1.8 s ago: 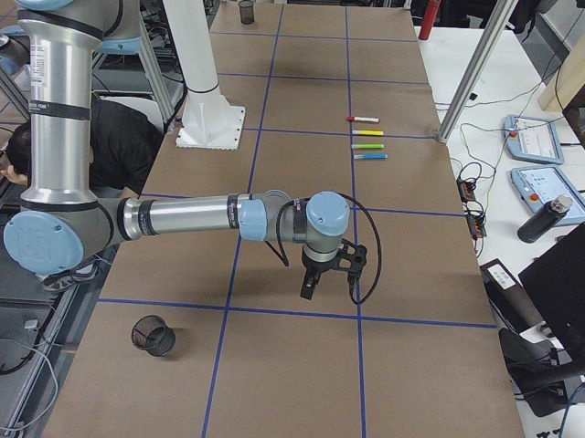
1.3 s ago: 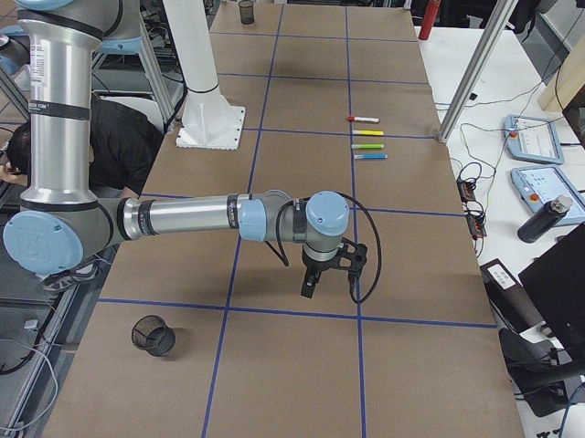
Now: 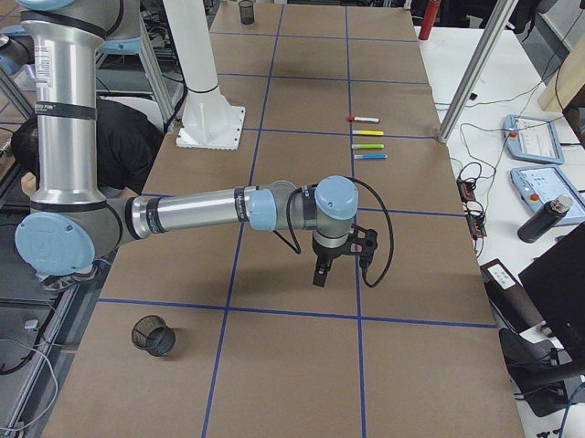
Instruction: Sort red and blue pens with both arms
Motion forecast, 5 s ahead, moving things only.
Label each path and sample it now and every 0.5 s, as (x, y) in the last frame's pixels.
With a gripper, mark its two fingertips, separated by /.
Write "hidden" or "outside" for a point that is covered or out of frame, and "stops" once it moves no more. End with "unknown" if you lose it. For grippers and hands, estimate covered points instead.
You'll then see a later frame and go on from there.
robot's left gripper: outside (360, 6)/(355, 14) (375, 27)/(369, 35) (373, 59)/(369, 68) (363, 94)/(359, 104) (356, 107)/(352, 117) (354, 111)/(352, 119) (356, 113)/(355, 120) stops
robot's right gripper: (329, 251)/(320, 281) (345, 224)/(343, 252) (343, 213)/(344, 240) (344, 207)/(347, 233) (343, 207)/(346, 233) (346, 201)/(350, 226) (352, 187)/(355, 212) stops

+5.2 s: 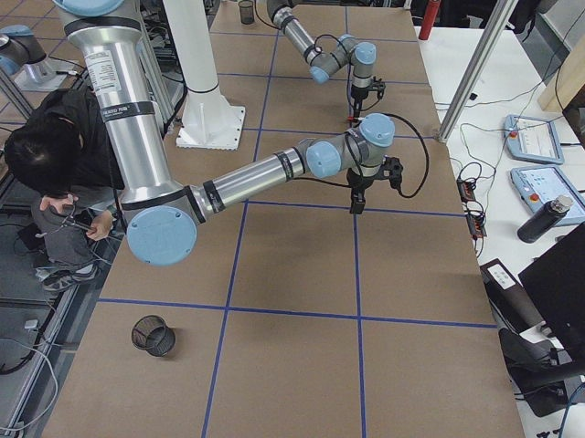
white pen with red cap: (363, 120) (371, 110) (378, 98) (383, 78) (387, 58) (383, 46) (380, 38) stops
robot's left gripper: (355, 118)/(354, 123) (358, 117)/(357, 119) (371, 100)/(370, 102) (378, 82)/(378, 83) (377, 59)/(377, 60) (372, 43)/(372, 44) stops
robot's right gripper: (352, 188)/(353, 212) (352, 187)/(353, 211) (359, 169)/(362, 192) (368, 146)/(371, 165) (372, 137)/(374, 154) (370, 140)/(372, 155) (365, 147)/(366, 160) (361, 149)/(362, 161) (361, 152)/(363, 162) (361, 155)/(362, 163) (362, 157)/(362, 160)

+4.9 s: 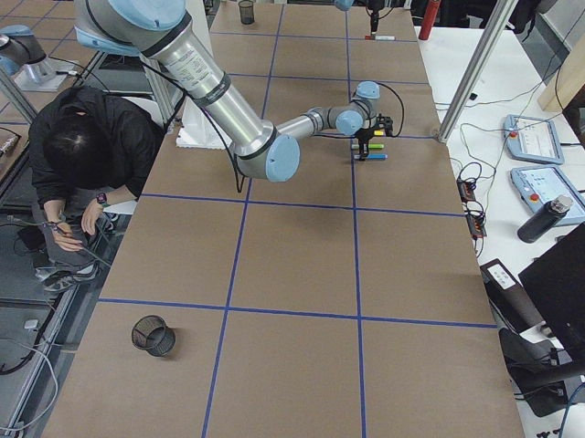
white pen with red cap: (379, 37) (381, 31) (382, 24) (383, 21) hidden hidden hidden hidden hidden hidden hidden
blue pen: (370, 157) (379, 153) (387, 150) (393, 165) (398, 200) (402, 236) (365, 244) (325, 252) (286, 259) (263, 261) (253, 260)
robot's left gripper: (371, 41)/(371, 42) (371, 41)/(371, 42) (374, 32)/(374, 33) (375, 13)/(375, 14) (375, 0)/(375, 2) outside outside outside outside outside outside
robot's right gripper: (362, 157)/(362, 161) (369, 149)/(369, 152) (379, 141)/(379, 144) (382, 161)/(383, 163) (394, 194)/(397, 196) (393, 235)/(396, 238) (356, 261)/(358, 266) (303, 258)/(304, 263) (273, 253)/(273, 258) (250, 253)/(248, 258) (242, 249)/(239, 254)

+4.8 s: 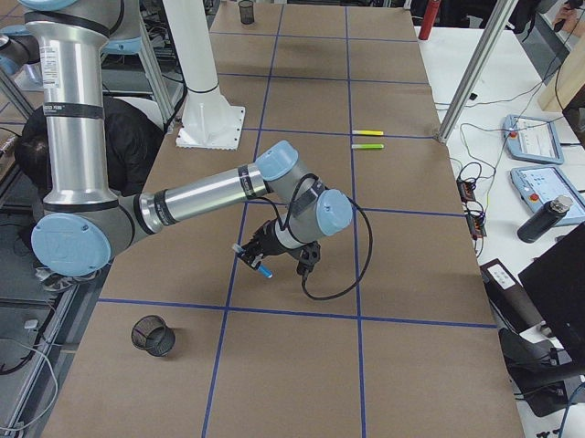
blue pen: (252, 261) (254, 259) (256, 256) (256, 255) (257, 255) (257, 255) (258, 255) (259, 255) (247, 261) (219, 275) (191, 288)
robot's left gripper: outside outside outside outside outside outside outside/(245, 1) outside outside outside outside
robot's right gripper: (242, 250)/(240, 255) (245, 247)/(242, 252) (247, 246)/(244, 251) (249, 245)/(246, 250) (248, 245)/(245, 250) (249, 245)/(246, 250) (250, 245)/(247, 249) (252, 244)/(249, 249) (245, 248)/(242, 253) (216, 261)/(213, 266) (187, 282)/(183, 287)

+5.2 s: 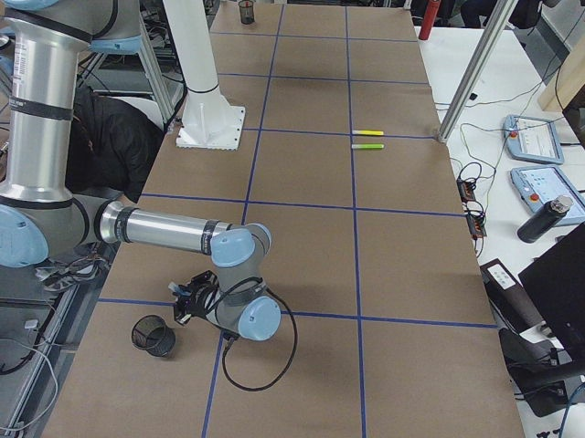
blue pen: (180, 293) (153, 299) (133, 305) (127, 309) (125, 316) (124, 324) (131, 327) (141, 329) (150, 330) stops
robot's right gripper: (177, 289)/(173, 295) (150, 298)/(146, 303) (132, 298)/(127, 303) (127, 301)/(122, 306) (128, 304)/(122, 309) (126, 316)/(121, 321) (128, 318)/(121, 324) (152, 321)/(134, 341) (220, 326)/(198, 359) (283, 306)/(267, 341) (329, 295)/(323, 334)

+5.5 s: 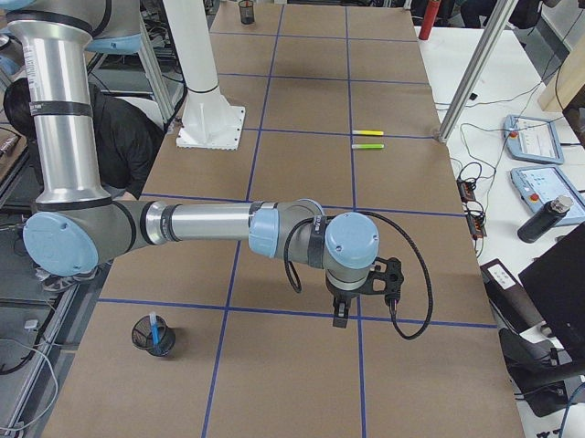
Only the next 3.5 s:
robot's left gripper: outside outside/(347, 0) outside/(342, 1) stops
robot's right gripper: (344, 279)/(340, 317) (346, 278)/(345, 314) (349, 270)/(346, 302) (350, 261)/(345, 292) (346, 266)/(340, 296) stops

